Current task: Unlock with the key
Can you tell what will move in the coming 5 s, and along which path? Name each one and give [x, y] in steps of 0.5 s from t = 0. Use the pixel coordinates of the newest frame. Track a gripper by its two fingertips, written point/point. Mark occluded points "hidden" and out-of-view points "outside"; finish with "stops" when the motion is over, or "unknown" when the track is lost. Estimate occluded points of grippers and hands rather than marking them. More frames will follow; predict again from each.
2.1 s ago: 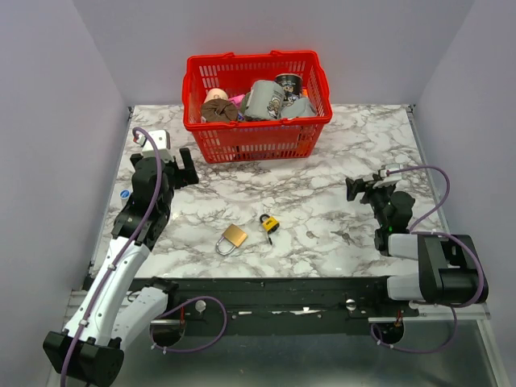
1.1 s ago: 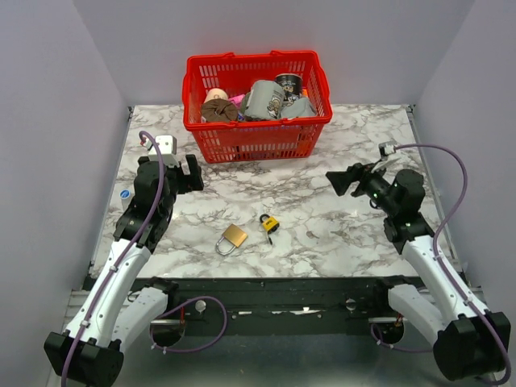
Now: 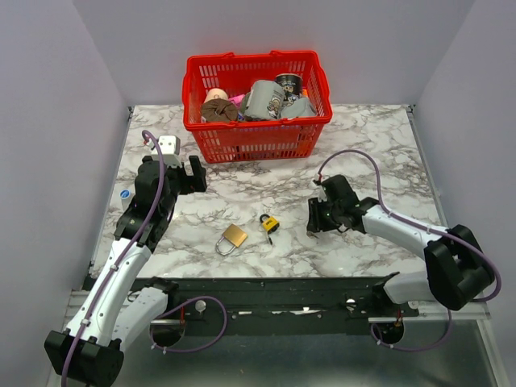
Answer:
small silver key on ring: [311, 235] [311, 235] [306, 232] [296, 226] [278, 205] [277, 199] [276, 198] [276, 198] [280, 213] [283, 239] [283, 246]
robot's left gripper: [174, 168]/[203, 168] [176, 168]/[205, 168] [177, 168]/[206, 169] [198, 168]/[224, 175] [250, 184]/[263, 202] [268, 191]/[280, 217] [274, 189]/[288, 212] [280, 195]/[285, 203] [280, 208]/[280, 208] [286, 243]/[286, 243] [284, 251]/[284, 251]
robot's right gripper: [307, 228]/[317, 226] [308, 233]/[317, 232] [311, 234]/[313, 234] [296, 220]/[296, 220] [282, 202]/[282, 202] [281, 194]/[281, 194] [279, 192]/[279, 192] [279, 192]/[279, 192] [281, 198]/[281, 198] [284, 222]/[288, 212] [280, 239]/[281, 230]

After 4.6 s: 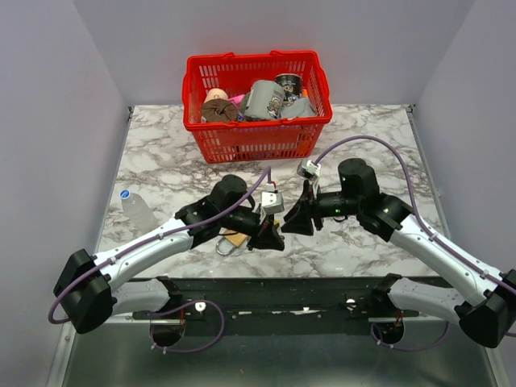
small silver key on ring: [284, 246] [283, 246] [279, 244] [275, 233] [272, 212] [269, 204] [268, 204] [270, 206] [273, 209] [277, 220] [278, 234]
robot's left gripper: [285, 248]/[285, 248] [284, 251]/[284, 251] [282, 253]/[282, 253] [276, 226]/[282, 250] [264, 193]/[279, 216] [255, 195]/[268, 208] [262, 196]/[268, 204] [267, 201]/[271, 206] [271, 207]/[271, 207] [275, 220]/[275, 220] [275, 236]/[275, 236]
robot's right gripper: [282, 228]/[284, 219] [280, 242]/[281, 234] [277, 241]/[277, 241] [276, 230]/[276, 230] [279, 203]/[279, 203] [274, 198]/[274, 198] [274, 201]/[274, 201] [275, 202]/[275, 202] [275, 202]/[275, 202] [280, 207]/[283, 196] [279, 228]/[280, 222]

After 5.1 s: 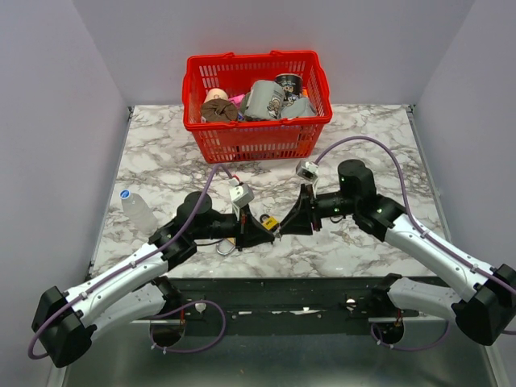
small silver key on ring: [277, 235] [277, 236] [277, 237] [276, 239] [279, 226] [288, 203] [289, 205] [290, 206] stops
brass padlock: [231, 239] [231, 239] [231, 239] [231, 239] [231, 239] [231, 239] [228, 237] [224, 235] [222, 231] [224, 223] [224, 221]
robot's left gripper: [275, 237]/[275, 237] [275, 239]/[275, 239] [275, 239]/[275, 239] [275, 240]/[275, 240] [255, 225]/[270, 236] [218, 247]/[239, 239] [218, 243]/[238, 234] [223, 229]/[246, 223] [232, 213]/[254, 209] [225, 203]/[248, 198] [223, 196]/[247, 193]
robot's right gripper: [280, 231]/[280, 226] [279, 235]/[279, 231] [279, 235]/[279, 232] [278, 236]/[278, 236] [283, 222]/[283, 222] [294, 202]/[294, 202] stops

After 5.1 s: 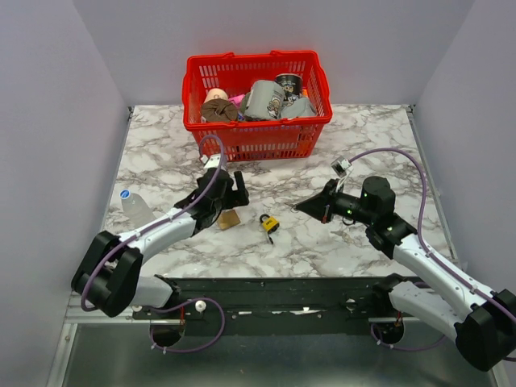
small silver key on ring: [293, 207] [293, 210] [294, 214] [296, 215] [294, 218] [284, 221] [266, 220] [257, 216] [254, 217] [251, 216] [249, 216]
brass padlock: [224, 221] [225, 221] [227, 220] [227, 219] [228, 219] [232, 215] [237, 209] stops
robot's left gripper: [223, 196]/[247, 193] [208, 222]/[232, 214] [214, 224]/[237, 215] [218, 223]/[239, 216] [221, 222]/[239, 216] [227, 219]/[246, 214] [233, 214]/[249, 205] stops
robot's right gripper: [297, 205]/[297, 205] [298, 208]/[298, 208] [300, 213]/[300, 213] [302, 214]/[302, 214] [302, 215]/[302, 215] [284, 226]/[284, 226] [268, 222]/[268, 222] [261, 216]/[261, 216] [257, 216]/[257, 216] [254, 215]/[254, 215] [253, 217]/[253, 217]

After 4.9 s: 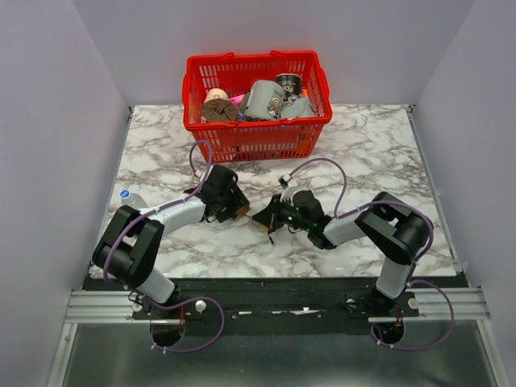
brass padlock: [238, 208] [238, 208] [237, 207] [236, 206] [236, 206] [234, 204] [234, 203] [234, 203] [237, 203] [241, 199] [246, 195]
robot's left gripper: [233, 213]/[248, 202] [233, 213]/[248, 202] [233, 213]/[248, 202] [233, 213]/[247, 201] [232, 213]/[246, 201] [230, 211]/[244, 199] [230, 210]/[243, 198] [232, 210]/[245, 198] [233, 211]/[246, 198] [238, 208]/[252, 197] [243, 204]/[256, 194]
robot's right gripper: [253, 217]/[253, 217] [252, 216]/[252, 216] [251, 214]/[251, 214] [249, 215]/[249, 215] [248, 217]/[248, 217] [245, 215]/[245, 215] [244, 215]/[244, 215] [243, 212]/[243, 212] [245, 211]/[245, 211] [250, 210]/[250, 210] [254, 208]/[254, 208]

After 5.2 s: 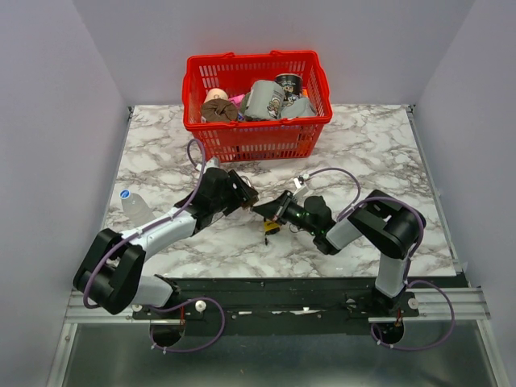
small silver key on ring: [252, 208] [253, 206] [254, 207] [249, 213] [247, 219] hidden hidden hidden hidden hidden hidden
brass padlock: [248, 193] [251, 190] [253, 188] [252, 193] [255, 198] [257, 200] [258, 203] [257, 204] [256, 206] stops
robot's left gripper: [243, 202]/[257, 193] [247, 199]/[261, 191] [248, 198]/[263, 192] [241, 203]/[258, 200] [247, 203]/[261, 209] [248, 206]/[262, 213] [250, 206]/[263, 214] [256, 209]/[267, 219] [248, 208]/[261, 216] stops
robot's right gripper: [254, 206]/[254, 206] [257, 205]/[257, 205] [264, 202]/[266, 203] [277, 204]/[285, 204] [267, 191]/[278, 186] [263, 198]/[275, 192] [265, 193]/[277, 183] [271, 198]/[284, 191] [268, 195]/[279, 191] [255, 194]/[265, 194] [247, 192]/[256, 192]

